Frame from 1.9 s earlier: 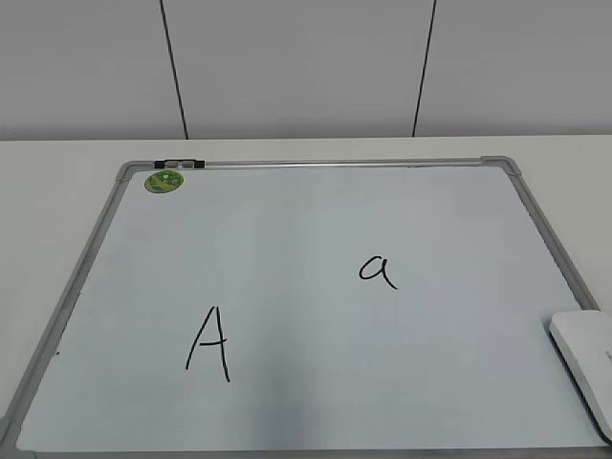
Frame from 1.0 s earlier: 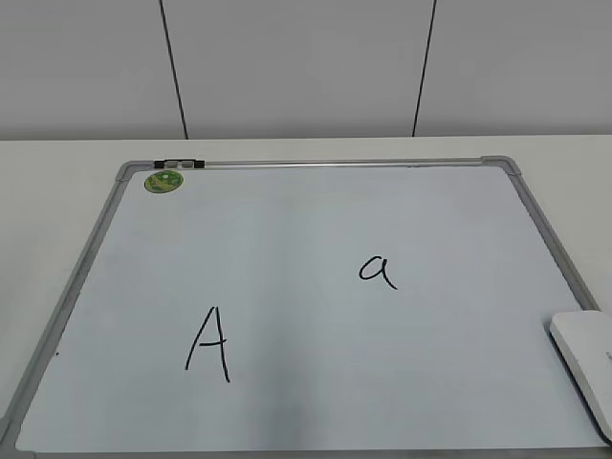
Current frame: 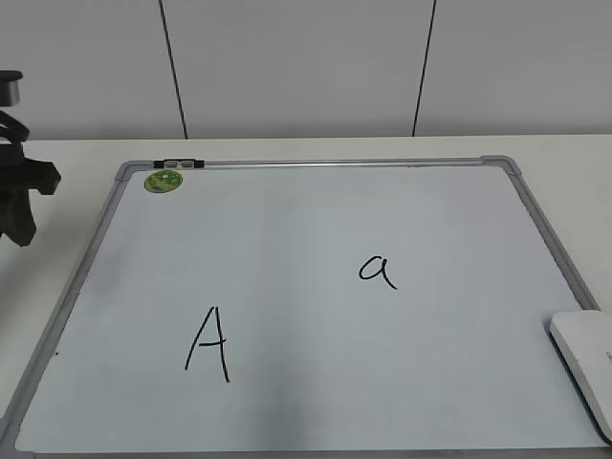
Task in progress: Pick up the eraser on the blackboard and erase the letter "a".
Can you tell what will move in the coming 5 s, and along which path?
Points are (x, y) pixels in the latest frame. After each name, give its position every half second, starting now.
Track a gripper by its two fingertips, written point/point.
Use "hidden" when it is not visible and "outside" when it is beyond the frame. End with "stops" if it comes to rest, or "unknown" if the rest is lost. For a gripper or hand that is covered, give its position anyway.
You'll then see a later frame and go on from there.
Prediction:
robot's left gripper: (29, 214)/(55, 215) (69, 234)/(93, 236) (76, 261)/(98, 262) (81, 255)/(102, 255) (82, 260)/(103, 261) (93, 263)/(100, 263) (97, 263)/(99, 263) stops
robot's right gripper: outside outside outside outside outside outside outside outside outside outside (591, 363)/outside

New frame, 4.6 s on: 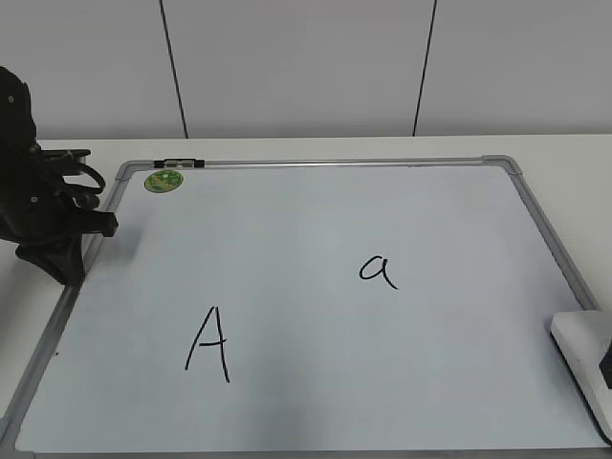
white board eraser: (604, 374) (604, 374) (604, 374) (604, 374) (603, 373) (588, 351) (542, 309) (448, 269) (415, 269) (379, 282) (370, 281)
robot's right gripper: outside (584, 365)/outside (575, 388)/outside (570, 378)/outside (574, 377)/outside (560, 343)/(610, 344) (510, 306)/(558, 308) (408, 264)/(448, 256) (384, 269)/(423, 261) (340, 288)/(379, 275) (330, 294)/(368, 279)

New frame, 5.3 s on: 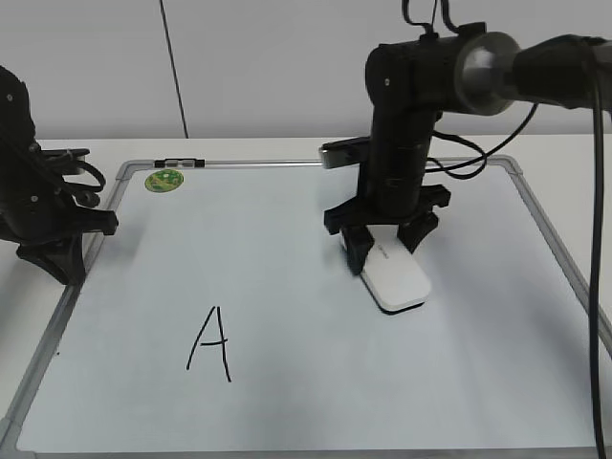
white board eraser: (385, 270) (418, 234) (494, 201) (579, 251) (576, 270) (542, 248) (548, 252) (547, 253) (546, 256) stops
robot's right gripper: (357, 270)/(395, 259) (391, 244)/(430, 239) (433, 156)/(478, 149) (561, 250)/outside (552, 270)/(602, 268) (513, 246)/(557, 245) (519, 249)/(562, 251) (517, 249)/(560, 251) (516, 254)/(558, 256) (508, 257)/(562, 260) (517, 212)/(573, 213)

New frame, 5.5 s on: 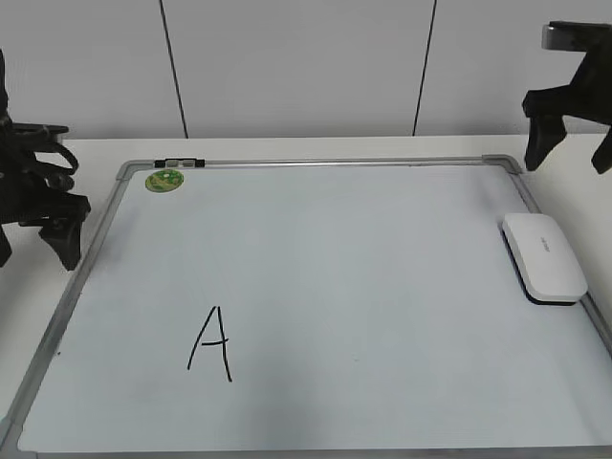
robot's left gripper: (39, 242)/(101, 248) (13, 231)/(67, 236) outside/(13, 170) outside outside stops
robot's right gripper: (531, 169)/(589, 171) (547, 125)/(600, 135) (585, 152)/outside outside outside outside outside outside outside outside outside

